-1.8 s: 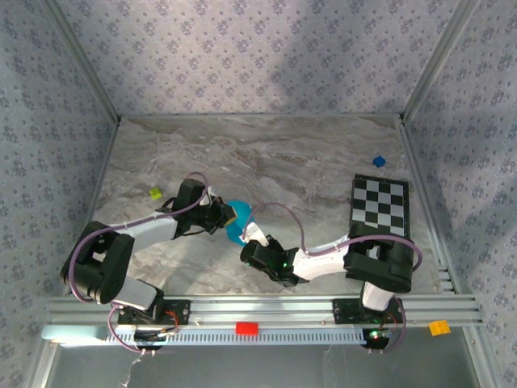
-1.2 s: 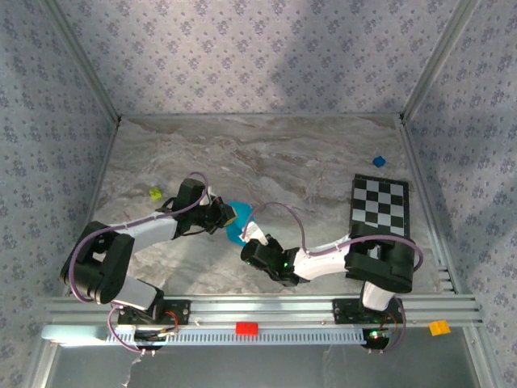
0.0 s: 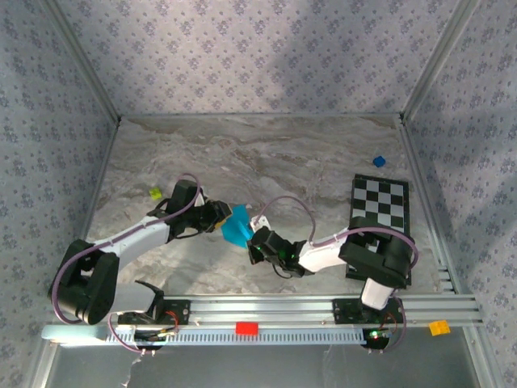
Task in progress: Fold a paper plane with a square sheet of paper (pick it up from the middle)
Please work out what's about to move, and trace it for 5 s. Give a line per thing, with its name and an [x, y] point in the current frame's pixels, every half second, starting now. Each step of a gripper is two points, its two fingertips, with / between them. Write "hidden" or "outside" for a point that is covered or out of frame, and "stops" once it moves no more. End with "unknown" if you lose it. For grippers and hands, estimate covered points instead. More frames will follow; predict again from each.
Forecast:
robot's left gripper: [225, 220]/[231, 214] [231, 218]/[231, 218] [235, 219]/[235, 219] [236, 220]/[236, 220] [235, 221]/[235, 221] [234, 221]/[234, 221] [235, 221]/[236, 220] [239, 223]/[239, 223] [240, 223]/[240, 223] [240, 223]/[240, 222] [237, 220]/[238, 219]

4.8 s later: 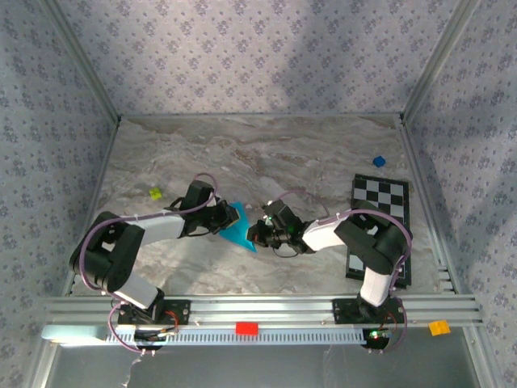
robot's right gripper: [247, 237]/[247, 237] [246, 237]/[247, 237] [246, 237]/[246, 237] [245, 237]/[245, 237] [245, 237]/[246, 238] [248, 241]/[249, 241] [250, 244]/[252, 244] [251, 245]/[253, 246] stops

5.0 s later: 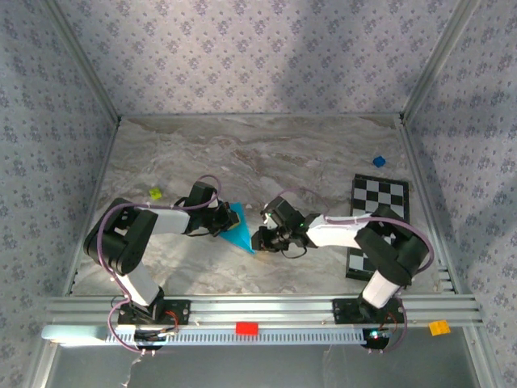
robot's left gripper: [239, 222]/[239, 222] [239, 222]/[239, 222] [239, 222]/[239, 222] [239, 223]/[239, 223] [239, 223]/[239, 223] [239, 223]/[239, 223] [239, 220]/[239, 220] [239, 232]/[239, 232] [231, 221]/[231, 221] [222, 210]/[222, 210] [228, 202]/[228, 202]
robot's right gripper: [253, 246]/[256, 247] [244, 238]/[244, 238] [246, 246]/[246, 246] [251, 252]/[251, 252] [248, 244]/[248, 244] [241, 235]/[242, 235] stops

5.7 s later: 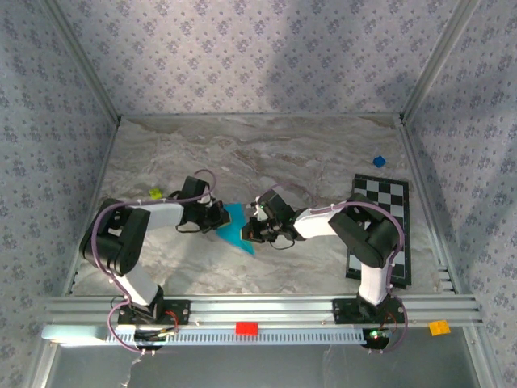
blue paper sheet: [233, 226] [233, 226] [233, 226] [233, 228] [235, 229] [236, 230] [236, 230] [236, 230] [237, 230] [239, 230] [250, 218]
robot's left gripper: [229, 221]/[229, 221] [221, 211]/[221, 211] [211, 203]/[211, 203] [232, 212]/[232, 212] [235, 225]/[235, 225] [235, 225]/[235, 225] [235, 225]/[235, 225] [235, 225]/[235, 225] [235, 225]/[235, 225] [231, 220]/[236, 217] [221, 215]/[228, 210]
robot's right gripper: [243, 238]/[243, 238] [243, 238]/[243, 238] [243, 239]/[243, 239] [244, 241]/[244, 241] [250, 248]/[250, 248] [259, 259]/[260, 259] [258, 257]/[265, 260] [253, 252]/[259, 255] [249, 246]/[253, 248] [254, 247]/[254, 247] [263, 241]/[263, 241]

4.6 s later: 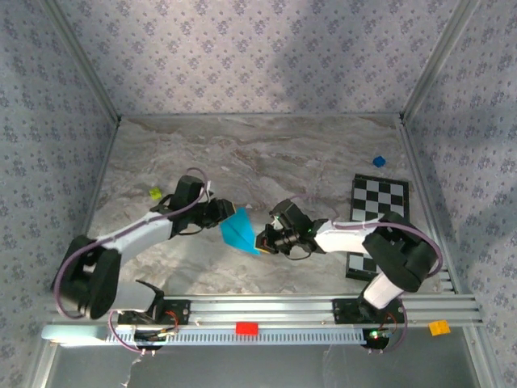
blue paper sheet: [239, 230] [252, 215] [266, 199] [280, 188] [268, 211] [252, 227] [245, 230] [240, 234] stops
robot's left gripper: [230, 215]/[235, 212] [221, 213]/[228, 209] [213, 210]/[220, 205] [188, 215]/[197, 209] [163, 231]/[174, 220] [184, 226]/[191, 219] [197, 227]/[201, 222] [211, 226]/[213, 224] [231, 221]/[231, 221] [231, 228]/[231, 228] [230, 228]/[230, 228]
robot's right gripper: [256, 246]/[256, 246] [265, 240]/[265, 240] [274, 220]/[275, 220] [295, 205]/[295, 205] [270, 237]/[273, 234] [265, 226]/[269, 226] [248, 239]/[248, 239] [237, 245]/[237, 245] [231, 245]/[232, 245] [238, 236]/[241, 237] [252, 230]/[258, 233]

